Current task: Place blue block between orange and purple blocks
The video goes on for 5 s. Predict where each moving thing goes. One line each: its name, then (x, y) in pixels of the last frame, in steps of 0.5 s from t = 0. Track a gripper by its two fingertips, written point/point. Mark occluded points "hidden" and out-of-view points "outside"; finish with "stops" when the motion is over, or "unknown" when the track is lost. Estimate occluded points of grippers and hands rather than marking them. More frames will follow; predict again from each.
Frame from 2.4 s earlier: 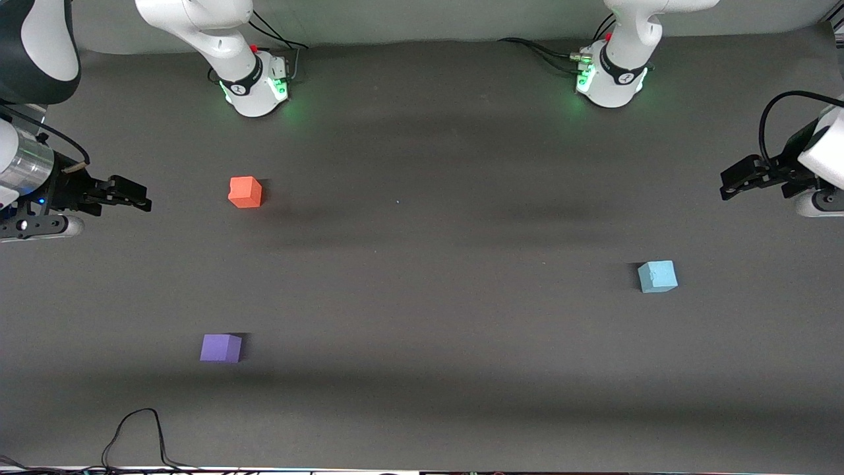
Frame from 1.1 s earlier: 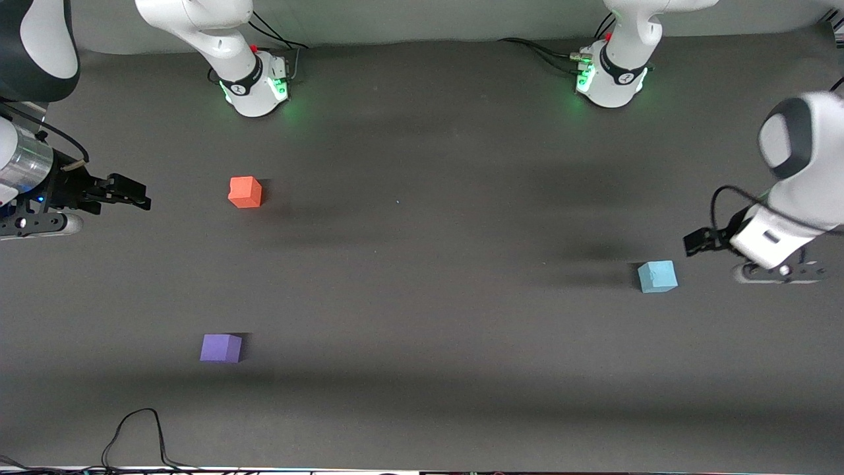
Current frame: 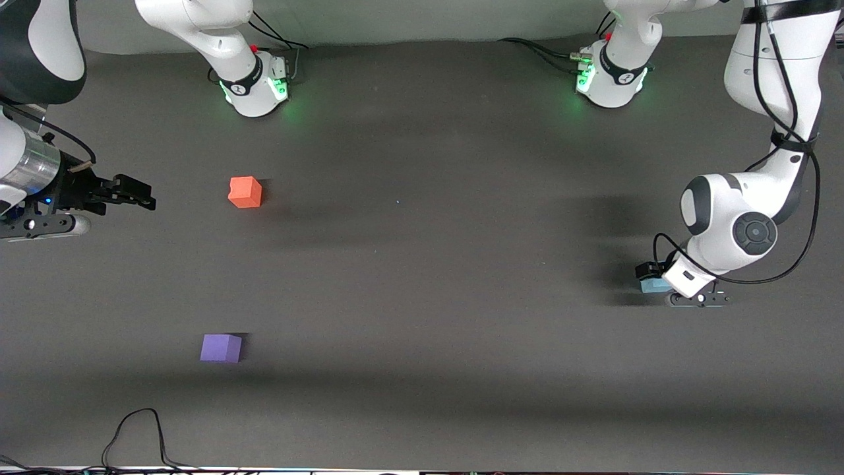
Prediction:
light blue block: (657, 276) (669, 274) (682, 273) (691, 271) (556, 242) (431, 217) (419, 234) (411, 245) stops
robot's left gripper: (642, 277)/(678, 276) (645, 274)/(667, 273) (659, 276)/(681, 275) (678, 268)/(706, 267) (525, 250)/(551, 246) (411, 217)/(435, 215) (398, 232)/(419, 231) (402, 244)/(421, 243) (399, 244)/(421, 243) (405, 249)/(443, 245) (539, 275)/(584, 267)
robot's right gripper: (107, 210)/(153, 206) (108, 210)/(153, 205) (108, 210)/(153, 206) (108, 210)/(153, 206) (108, 210)/(153, 206) (108, 210)/(154, 205) (109, 210)/(154, 205) (109, 210)/(154, 206) (109, 210)/(155, 206) (110, 210)/(155, 206) (151, 206)/(196, 200)

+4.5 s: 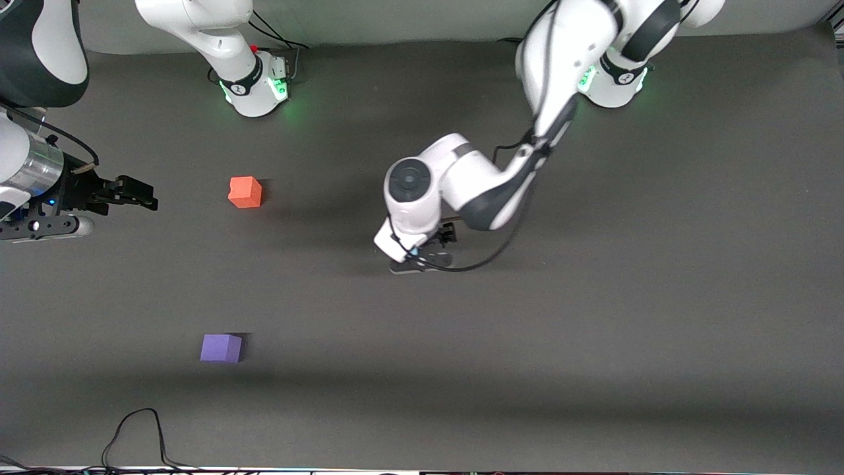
light blue block: (410, 245) (410, 245) (410, 245) (410, 245) (410, 245) (410, 245) (410, 245) (410, 245) (403, 240) (342, 196) (270, 204)
robot's left gripper: (403, 248)/(440, 244) (527, 274)/(572, 266) (669, 251)/(717, 250) (703, 221)/(754, 221) (726, 202)/(780, 203) (721, 198)/(778, 202) (725, 199)/(782, 201) (711, 199)/(769, 203) stops
robot's right gripper: (109, 210)/(155, 206) (143, 207)/(188, 201) (279, 167)/(325, 162) (356, 150)/(401, 145) (385, 174)/(426, 171) (392, 220)/(427, 219) (391, 232)/(424, 232) (392, 238)/(422, 238) (399, 241)/(419, 242) (338, 187)/(364, 185) (256, 191)/(284, 189)

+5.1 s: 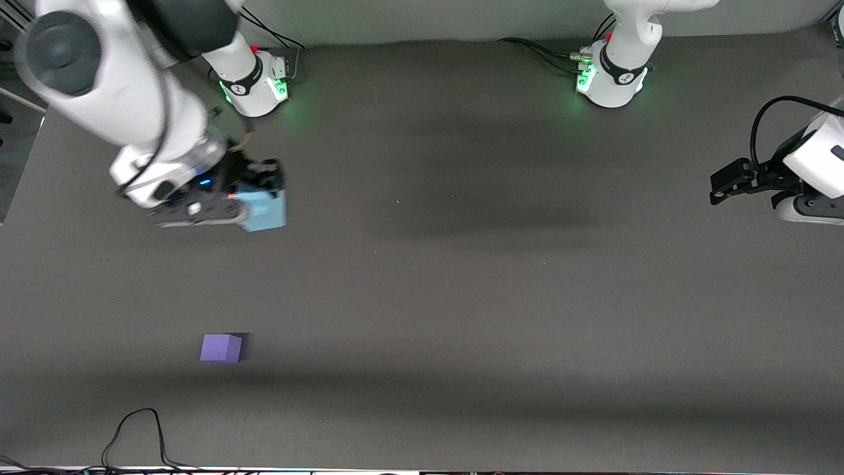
light blue block: (261, 207) (126, 232) (139, 252) (159, 271) (193, 271) (221, 266) (229, 265) stops
robot's right gripper: (242, 195)/(270, 194) (113, 221)/(141, 217) (97, 231)/(121, 228) (138, 260)/(159, 257) (193, 267)/(211, 267) (218, 257)/(236, 258) (223, 258)/(241, 259) (209, 260)/(241, 262) (137, 225)/(178, 223) (113, 187)/(161, 179) unknown

